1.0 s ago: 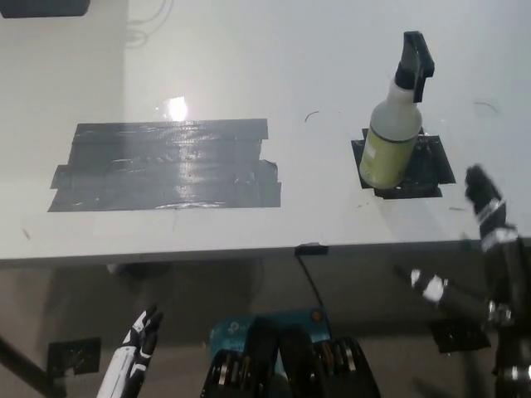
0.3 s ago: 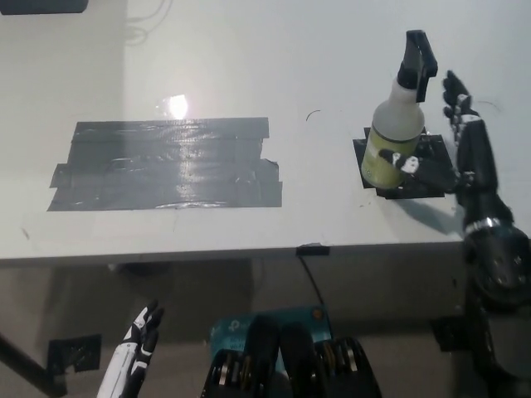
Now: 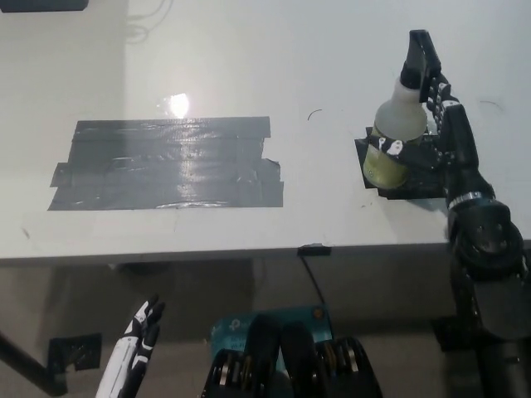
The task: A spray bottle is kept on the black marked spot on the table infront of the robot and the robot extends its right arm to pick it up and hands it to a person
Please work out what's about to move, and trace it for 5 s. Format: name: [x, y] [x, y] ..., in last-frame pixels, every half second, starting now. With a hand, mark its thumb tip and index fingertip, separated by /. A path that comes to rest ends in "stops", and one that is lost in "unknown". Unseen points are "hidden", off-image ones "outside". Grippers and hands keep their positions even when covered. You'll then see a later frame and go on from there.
spray bottle with yellow-green label: [397, 121] [397, 117] [398, 109] [401, 88] [351, 71] [271, 118] [269, 118] hidden hidden hidden hidden
left robot hand: [158, 324]/[157, 295] [158, 318]/[158, 289] [158, 313]/[158, 283] [158, 310]/[158, 281] [158, 307]/[158, 278] [158, 302]/[159, 273] [159, 298]/[159, 269] [159, 299]/[160, 269] [160, 305]/[161, 277] [159, 322]/[160, 294] [162, 321]/[163, 290]
right robot hand: [368, 139]/[433, 73] [351, 144]/[418, 92] [365, 152]/[406, 119] [358, 120]/[408, 100] [311, 105]/[366, 84] [255, 148]/[303, 123] [263, 142]/[309, 117] [320, 125]/[353, 69] [382, 225]/[422, 137] [365, 349]/[407, 270] [362, 353]/[402, 274]
human hand: outside outside outside outside outside [226, 32]/[290, 65] [238, 46]/[266, 67] outside outside outside outside

